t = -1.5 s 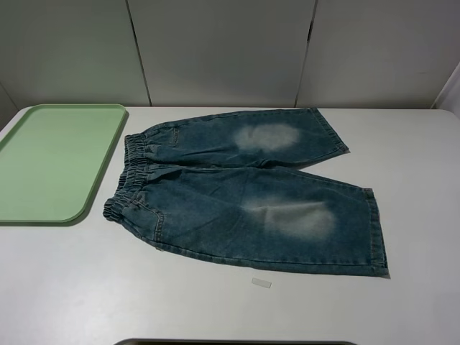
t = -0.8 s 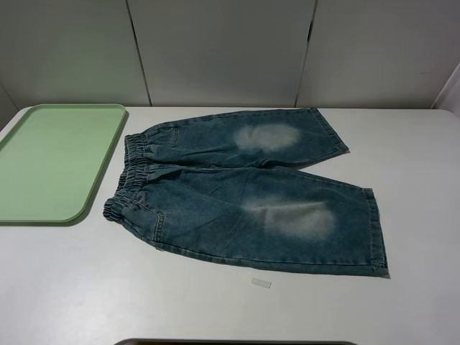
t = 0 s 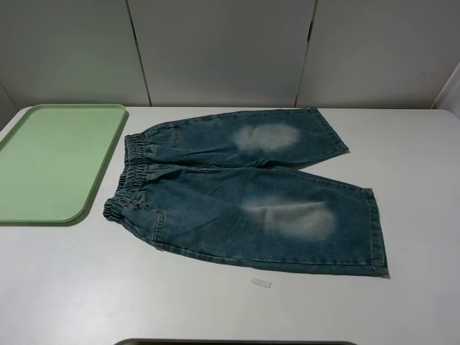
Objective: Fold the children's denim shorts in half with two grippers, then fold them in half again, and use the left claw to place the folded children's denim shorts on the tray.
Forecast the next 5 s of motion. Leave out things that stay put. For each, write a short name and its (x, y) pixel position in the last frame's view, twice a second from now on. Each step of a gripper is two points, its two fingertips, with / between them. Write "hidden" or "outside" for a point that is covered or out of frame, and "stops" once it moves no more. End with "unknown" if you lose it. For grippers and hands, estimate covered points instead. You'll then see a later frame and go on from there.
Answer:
left gripper: outside outside outside (19, 183)/(1, 194) (37, 223)/(51, 227) (55, 264)/(104, 262) (82, 269)/(121, 265) (105, 270)/(135, 267) (102, 244)/(130, 241) (103, 259)/(127, 259) (104, 259)/(128, 259)
right gripper: outside outside outside (374, 190)/(427, 168) (360, 224)/(376, 207) (346, 259)/(322, 247) (356, 286)/(329, 272) (363, 307)/(335, 291) (360, 304)/(332, 288) (357, 303)/(329, 287) (356, 309)/(334, 296)

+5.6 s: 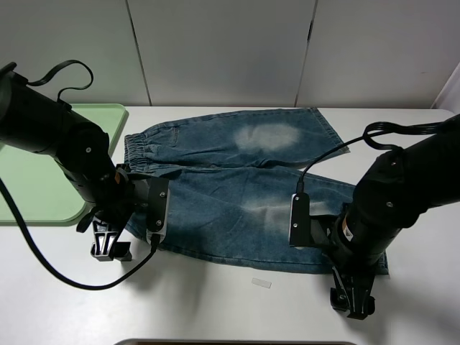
blue denim shorts: (253, 193) (253, 193) (253, 193) (252, 193) (253, 192) (254, 187) (255, 172) (257, 157) (251, 153) (246, 150) (241, 145)
left gripper: (104, 259)/(128, 259) (106, 258)/(130, 255) (116, 247)/(132, 244) (126, 235)/(133, 232) (126, 230)/(132, 226) (118, 217)/(124, 214) (115, 192)/(121, 189) (114, 165)/(120, 162) (126, 160)/(131, 157) (138, 155)/(142, 152) (142, 148)/(146, 145)
right gripper: (355, 317)/(335, 304) (352, 316)/(333, 302) (344, 295)/(332, 285) (336, 274)/(331, 268) (337, 267)/(332, 262) (347, 255)/(342, 250) (352, 219)/(349, 213) (355, 177)/(354, 170) (341, 154)/(341, 148) (326, 131)/(328, 126) (315, 123)/(316, 119)

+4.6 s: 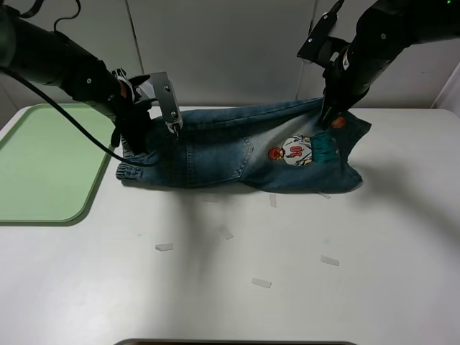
left gripper: (140, 154)/(144, 151) (142, 147)/(146, 144) (143, 148)/(147, 144) (141, 152)/(148, 141) (136, 147)/(148, 130) (119, 129)/(133, 116) (89, 106)/(89, 86) (54, 89)/(34, 62) outside outside outside
right gripper: (323, 127)/(325, 121) (312, 123)/(314, 118) (305, 122)/(308, 118) (305, 123)/(302, 117) (308, 121)/(297, 112) (310, 115)/(314, 103) (319, 111)/(367, 92) (340, 117)/(395, 101) (348, 113)/(405, 97) stops

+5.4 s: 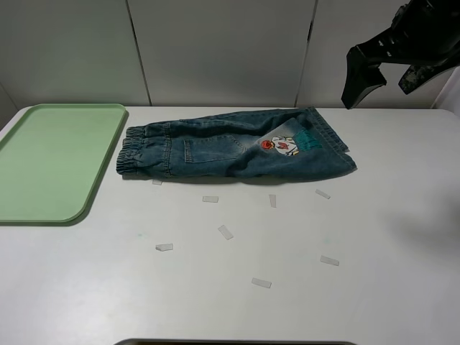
blue denim shorts: (237, 147) (237, 147) (237, 147) (237, 147) (237, 147) (237, 147) (237, 147) (237, 147) (239, 147) (252, 147) (280, 144)
right gripper: (348, 109)/(405, 94) (332, 110)/(386, 96) (317, 111)/(366, 98) (301, 111)/(345, 98) (295, 123)/(332, 108) (308, 140)/(343, 126) (310, 149)/(336, 137) (312, 150)/(325, 144) (312, 149)/(318, 146) (326, 145)/(331, 143) (352, 126)/(357, 123)

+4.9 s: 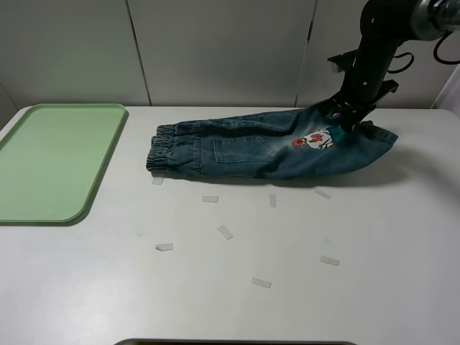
blue denim shorts: (272, 146) (319, 136) (349, 129) (341, 134) (321, 140) (301, 146) (284, 152) (278, 156) (275, 158) stops
right gripper: (346, 132)/(351, 129) (383, 99)/(389, 96) (411, 85)/(417, 82) (377, 87)/(385, 84) (322, 101)/(341, 95) (266, 114)/(298, 106) (221, 126)/(263, 114) (228, 126)/(273, 111) (234, 125)/(282, 106) (235, 114)/(283, 97) (261, 119)/(304, 107)

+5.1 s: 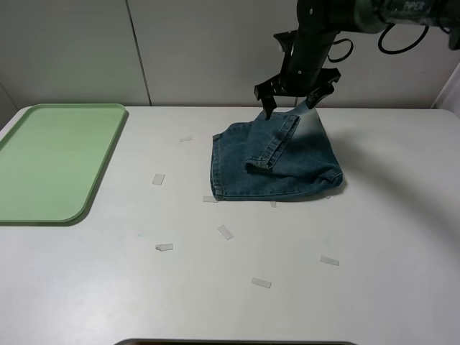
right gripper: (267, 120)/(309, 109) (277, 132)/(317, 122) (273, 137)/(308, 129) (286, 133)/(290, 130) (282, 124)/(287, 121) (245, 121)/(249, 119) (206, 104)/(211, 102) (217, 98)/(241, 89) (229, 91)/(272, 76) (267, 110)/(324, 88) (310, 140)/(370, 113)

